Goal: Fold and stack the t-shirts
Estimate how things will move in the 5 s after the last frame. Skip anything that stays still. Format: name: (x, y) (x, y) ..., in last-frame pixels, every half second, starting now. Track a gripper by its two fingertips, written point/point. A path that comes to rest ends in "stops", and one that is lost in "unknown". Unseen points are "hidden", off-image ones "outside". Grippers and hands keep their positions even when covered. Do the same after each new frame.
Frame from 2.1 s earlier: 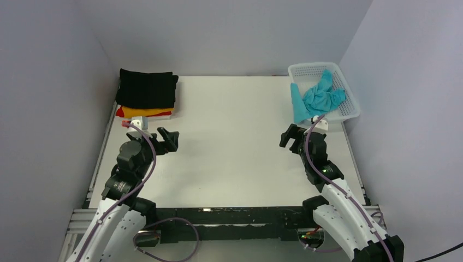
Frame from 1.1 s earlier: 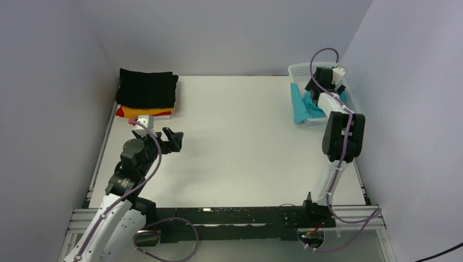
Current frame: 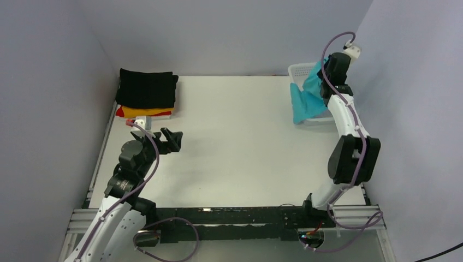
turquoise t-shirt: (311, 96) (294, 84) (280, 110) (267, 136) (265, 140) (265, 140) (265, 140) (257, 145) (250, 148) (247, 149) (237, 145)
robot's left gripper: (162, 133)/(181, 132) (159, 138)/(177, 135) (154, 144)/(173, 137) (164, 146)/(182, 141) (196, 134)/(212, 130) (222, 132)/(237, 130) (232, 125)/(232, 125) (203, 148)/(203, 148) (200, 147)/(200, 147) (195, 146)/(195, 146) (186, 140)/(186, 140)
robot's right gripper: (325, 68)/(326, 69) (288, 49)/(289, 49) (235, 74)/(235, 73) (282, 133)/(295, 139) (276, 119)/(295, 122) (279, 122)/(299, 125) (278, 123)/(297, 126) (252, 117)/(271, 117) (236, 111)/(254, 110) (247, 108)/(252, 108) (262, 109)/(262, 109)

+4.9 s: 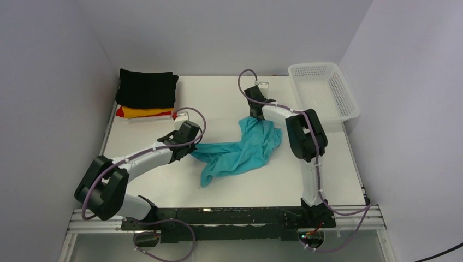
turquoise t-shirt: (242, 151) (224, 130) (220, 128) (234, 151) (238, 156) stops
robot's left gripper: (188, 145)/(188, 145) (171, 117)/(171, 117) (132, 104)/(132, 104) (155, 109)/(155, 109) (167, 122)/(183, 116) (177, 146)/(194, 141) (186, 150)/(203, 146) (183, 160)/(201, 158) (184, 160)/(200, 159) (185, 156)/(197, 156) (189, 157)/(189, 157)
robot's right gripper: (259, 112)/(259, 112) (282, 77)/(282, 77) (315, 75)/(315, 75) (307, 118)/(307, 118) (302, 136)/(302, 136) (300, 135)/(300, 135) stops

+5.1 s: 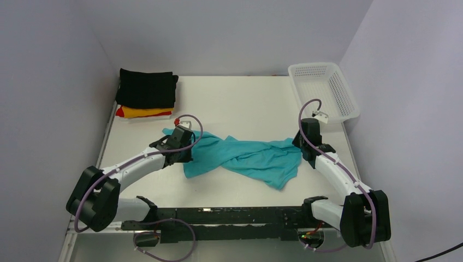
turquoise t-shirt: (239, 157) (242, 149) (240, 123) (224, 138) (241, 160) (232, 168) (229, 170) (230, 167) (235, 148) (238, 141) (238, 141)
robot's left gripper: (188, 157)/(188, 157) (182, 136)/(182, 136) (131, 95)/(131, 95) (56, 98)/(56, 98) (161, 84)/(161, 84) (167, 118)/(186, 113) (175, 124)/(194, 119) (187, 135)/(204, 130) (194, 117)/(210, 111) (193, 113)/(209, 107) (172, 127)/(191, 120)
robot's right gripper: (299, 138)/(299, 138) (306, 121)/(306, 121) (347, 76)/(347, 76) (405, 73)/(405, 73) (315, 75)/(315, 75) (269, 109)/(285, 112) (261, 119)/(279, 121) (262, 127)/(279, 131) (266, 110)/(283, 113) (265, 104)/(282, 106) (270, 107)/(290, 109)

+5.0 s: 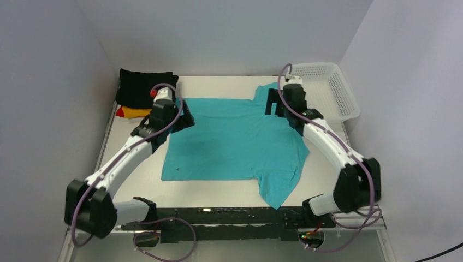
turquoise t-shirt: (238, 141) (238, 141) (238, 141) (238, 141) (238, 141) (238, 141) (238, 141) (237, 144) (237, 142) (237, 135) (236, 131)
robot's left gripper: (174, 124)/(192, 118) (156, 176)/(174, 164) (163, 182)/(173, 174) (170, 175)/(170, 175) (169, 174)/(169, 174) (169, 176)/(169, 176) (170, 175)/(170, 175) (166, 181)/(166, 181) (171, 177)/(171, 177) (167, 159)/(167, 159) (166, 149)/(166, 149)
robot's right gripper: (269, 106)/(289, 108) (282, 120)/(301, 127) (281, 125)/(300, 131) (278, 136)/(297, 140) (261, 188)/(279, 186) (267, 207)/(278, 206) (273, 200)/(273, 200) (280, 206)/(280, 206) (277, 185)/(277, 185) (275, 153)/(275, 153) (278, 139)/(278, 139)

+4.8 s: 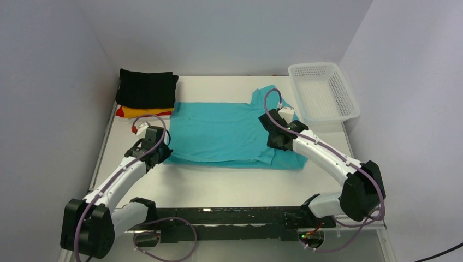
robot's left gripper: (167, 153)/(167, 153) (165, 146)/(165, 146) (166, 144)/(166, 144) (156, 142)/(172, 130) (172, 144)/(188, 133) (174, 150)/(190, 141) (171, 151)/(188, 142) (172, 145)/(188, 136) (172, 146)/(189, 137) (175, 142)/(191, 134) (186, 142)/(201, 134)
robot's right gripper: (276, 143)/(276, 143) (279, 134)/(279, 134) (277, 126)/(277, 126) (262, 118)/(280, 116) (253, 136)/(271, 138) (246, 137)/(263, 140) (236, 115)/(252, 118) (244, 116)/(261, 119) (237, 120)/(254, 123) (241, 115)/(258, 117) (252, 135)/(270, 138)

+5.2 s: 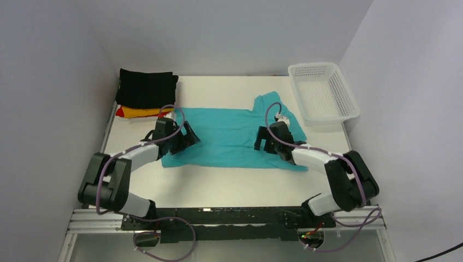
turquoise t-shirt: (237, 136) (236, 156) (236, 159) (236, 159) (236, 159) (236, 159) (236, 159) (236, 159) (235, 160) (234, 163) (233, 169)
robot's left gripper: (185, 149)/(200, 141) (179, 173)/(194, 164) (161, 128)/(179, 118) (161, 127)/(175, 120) (171, 127)/(176, 124) (174, 130)/(176, 129) (174, 127)/(174, 127) (175, 127)/(175, 127) (175, 125)/(175, 125) (175, 139)/(175, 139) (170, 147)/(170, 147)
robot's right gripper: (255, 144)/(272, 147) (258, 166)/(276, 170) (258, 112)/(277, 118) (261, 108)/(279, 113) (263, 112)/(281, 117) (265, 113)/(282, 119) (262, 107)/(277, 112) (259, 109)/(271, 112) (268, 116)/(268, 116) (270, 126)/(270, 126) (283, 141)/(283, 141)

